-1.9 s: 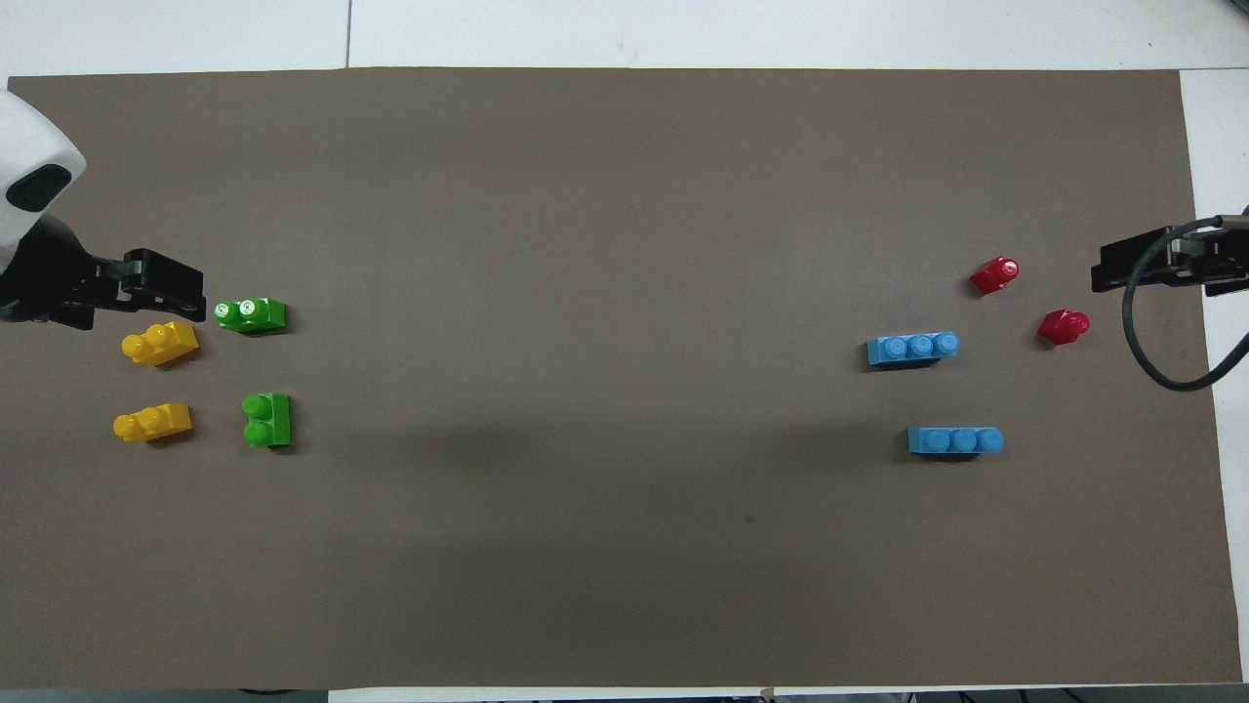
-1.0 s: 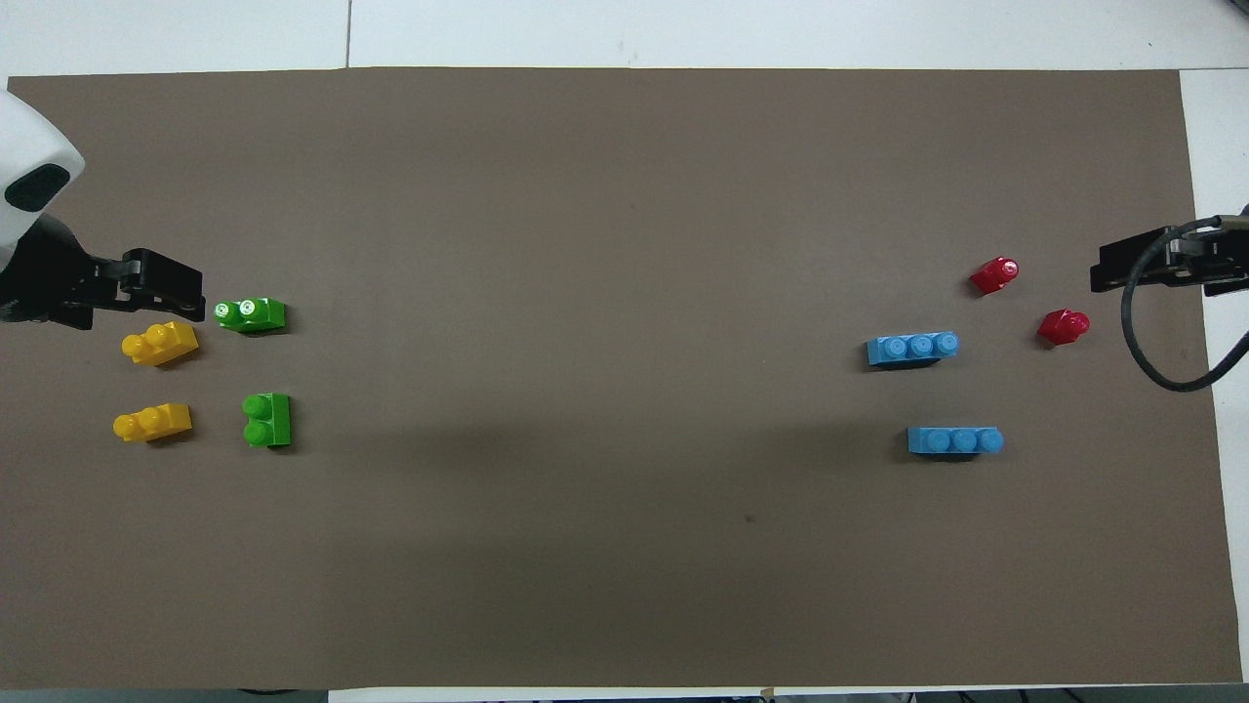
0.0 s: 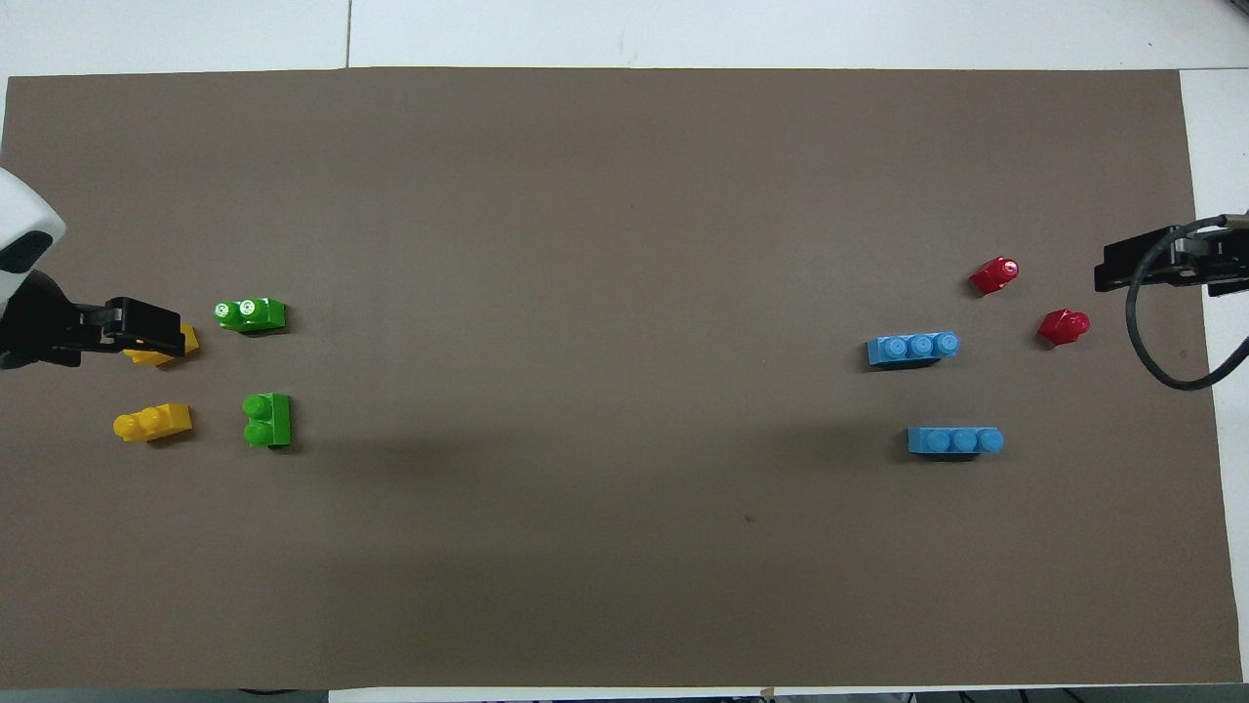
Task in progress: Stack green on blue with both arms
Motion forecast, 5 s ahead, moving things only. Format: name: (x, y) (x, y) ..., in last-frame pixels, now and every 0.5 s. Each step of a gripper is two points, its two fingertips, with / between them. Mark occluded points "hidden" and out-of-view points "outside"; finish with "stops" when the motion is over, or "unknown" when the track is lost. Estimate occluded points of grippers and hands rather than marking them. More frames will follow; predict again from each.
green brick: (267, 420) (267, 420) (267, 420) (267, 420) (267, 420) (267, 420) (267, 420) (239, 396) (233, 369) (258, 362) (276, 361)
robot's left gripper: (171, 342)/(71, 352) (229, 375)/(141, 383) (268, 404)/(189, 411) (284, 419)/(210, 426) (298, 421)/(226, 428) (290, 412)/(225, 420) (279, 415)/(246, 419) (259, 395)/(231, 398) (239, 357)/(210, 364) (269, 342)/(242, 355) (285, 340)/(259, 356)
robot's right gripper: (1210, 282)/(1103, 278) (1213, 281)/(1106, 269) (1185, 323)/(1104, 255) (1113, 338)/(1083, 244) (1018, 315)/(1003, 235) (969, 345)/(953, 272) (958, 364)/(943, 293) (950, 384)/(935, 315) (948, 382)/(936, 314) (942, 381)/(932, 314) (936, 371)/(927, 325)

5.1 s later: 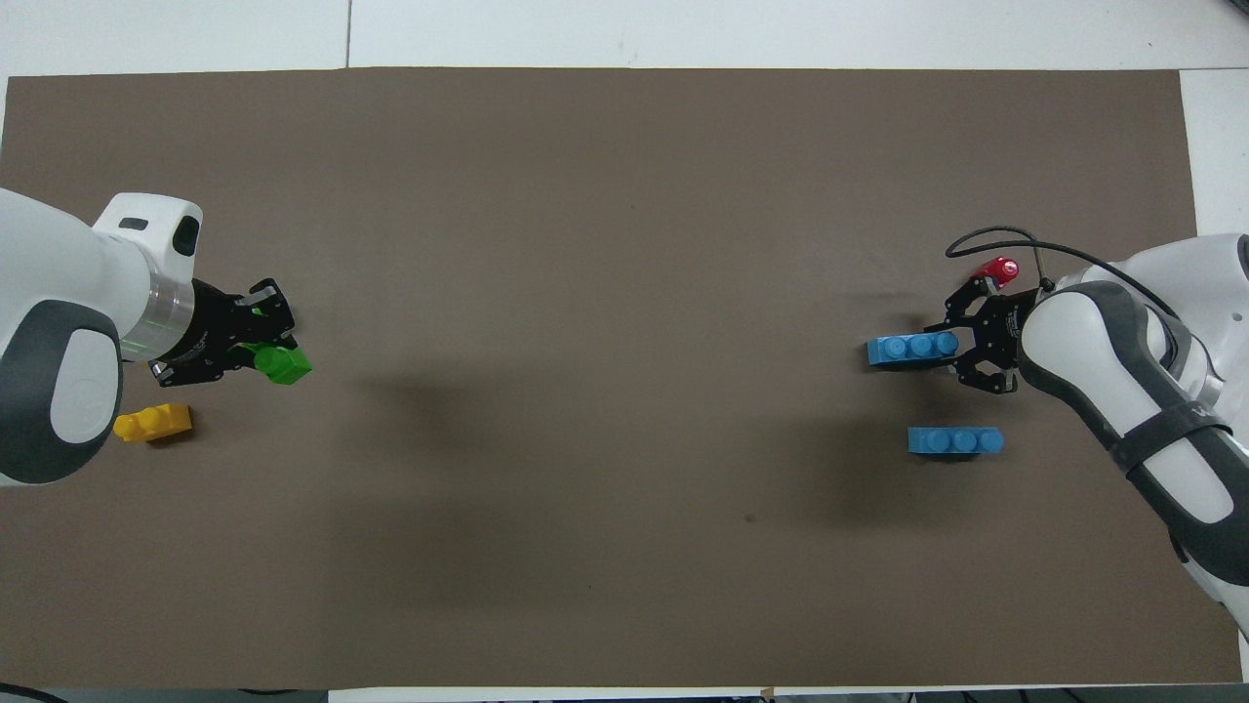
green brick: (279, 361) (293, 359) (297, 359) (309, 357) (330, 351) (385, 341) (461, 338) (529, 344) (559, 349) (582, 359) (586, 359)
long blue brick: (911, 350) (913, 333) (844, 295) (709, 306) (641, 336) (614, 354) (605, 363) stops
robot's left gripper: (284, 338)/(259, 356) (298, 336)/(275, 356) (299, 336)/(276, 356) (312, 336)/(291, 358) (325, 331)/(308, 357) (367, 313)/(361, 342) (459, 323)/(462, 353) (537, 330)/(542, 358) (569, 344)/(572, 371) (578, 342)/(581, 369) (581, 341)/(584, 368)
robot's right gripper: (934, 366)/(927, 328) (941, 349)/(937, 324) (868, 298)/(865, 271) (709, 319)/(709, 292) (654, 351)/(657, 326) (629, 371)/(630, 346) stops

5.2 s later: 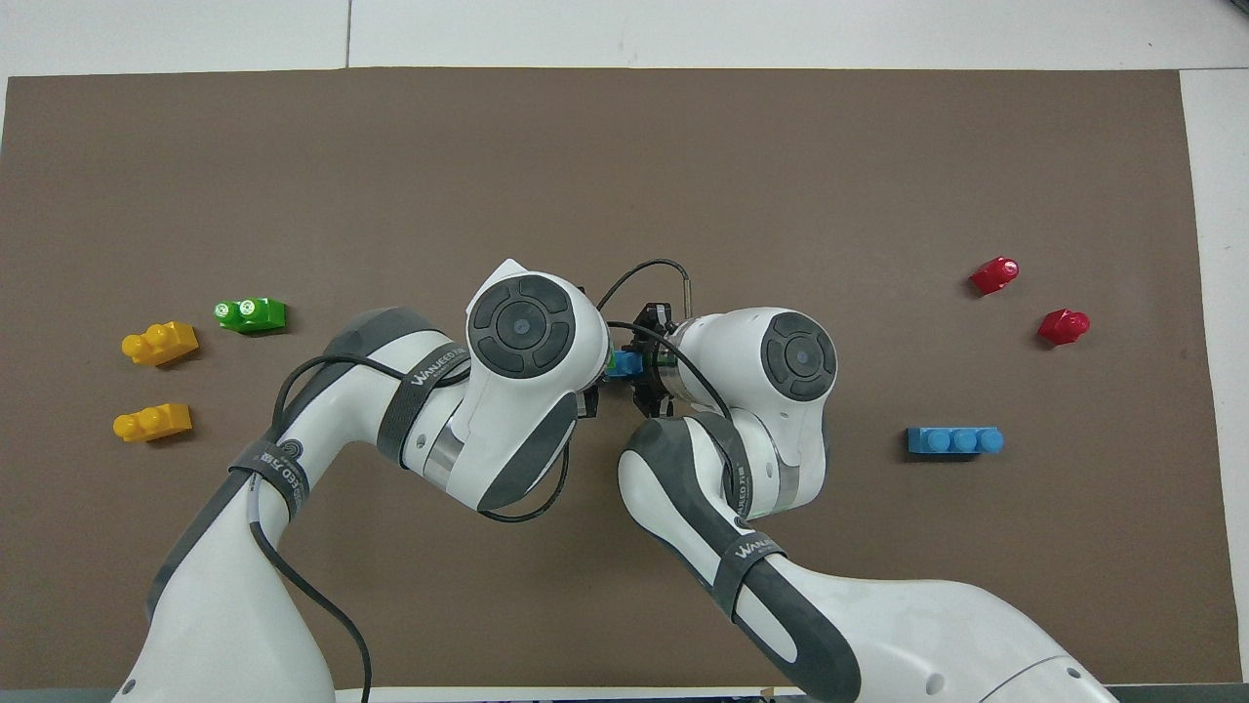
robot's left gripper: (584, 340)/(587, 367) (585, 340)/(588, 367) (585, 340)/(587, 367) (586, 340)/(588, 366) (591, 330)/(594, 357) (587, 341)/(588, 367) (589, 345)/(589, 371) (560, 321)/(563, 375) (477, 268)/(478, 346) (419, 277)/(390, 357) (317, 285)/(260, 359)
robot's right gripper: (627, 375)/(626, 350) (627, 375)/(626, 350) (627, 375)/(626, 350) (627, 375)/(626, 350) (627, 374)/(627, 349) (627, 375)/(626, 350) (627, 375)/(626, 350) (636, 382)/(635, 344) (666, 373)/(671, 305) (720, 320)/(723, 241) (848, 261)/(820, 183)

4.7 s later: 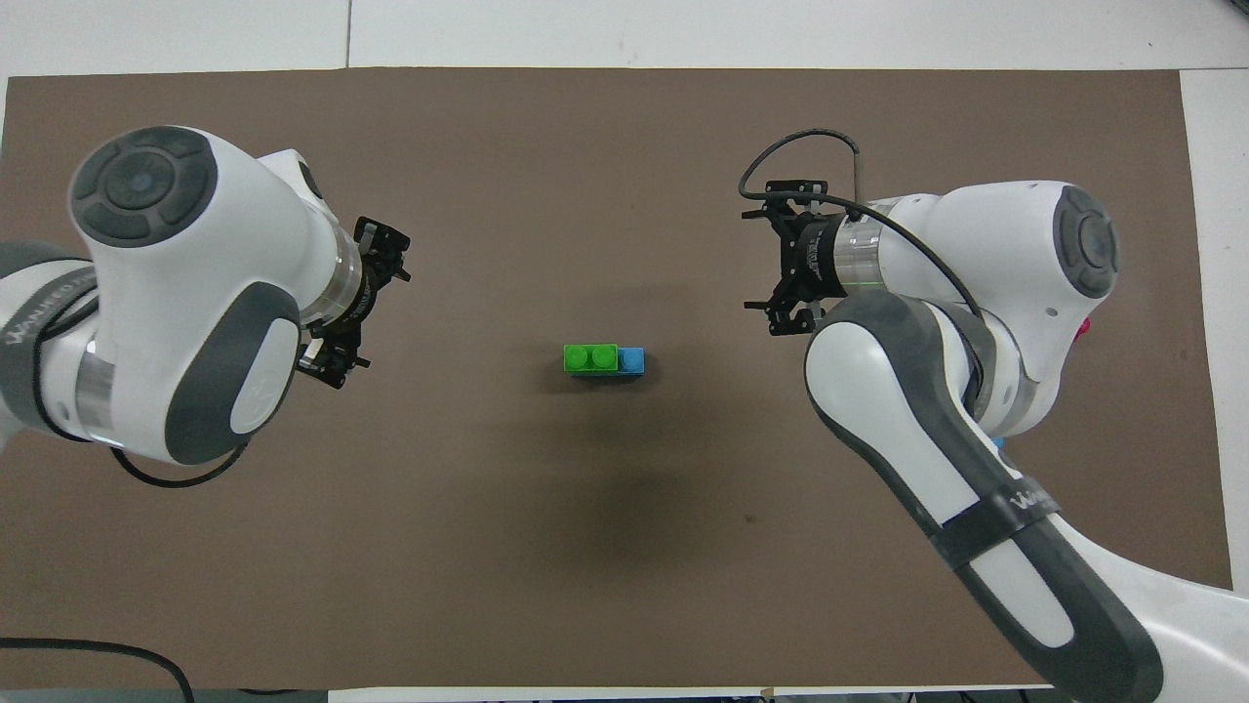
robot's left gripper: (391, 274)/(355, 354) (294, 298)/(224, 363) (247, 301)/(163, 350) (221, 302)/(129, 338) (225, 297)/(133, 332) (226, 298)/(132, 330) (221, 308)/(125, 336) (192, 326)/(90, 356) (170, 329)/(67, 361) (182, 322)/(84, 354) (194, 322)/(94, 352)
robot's right gripper: (755, 297)/(752, 216) (902, 251)/(859, 180) (1065, 264)/(981, 230) (1129, 283)/(1032, 271) (1141, 296)/(1042, 287) (1162, 297)/(1060, 288) stops

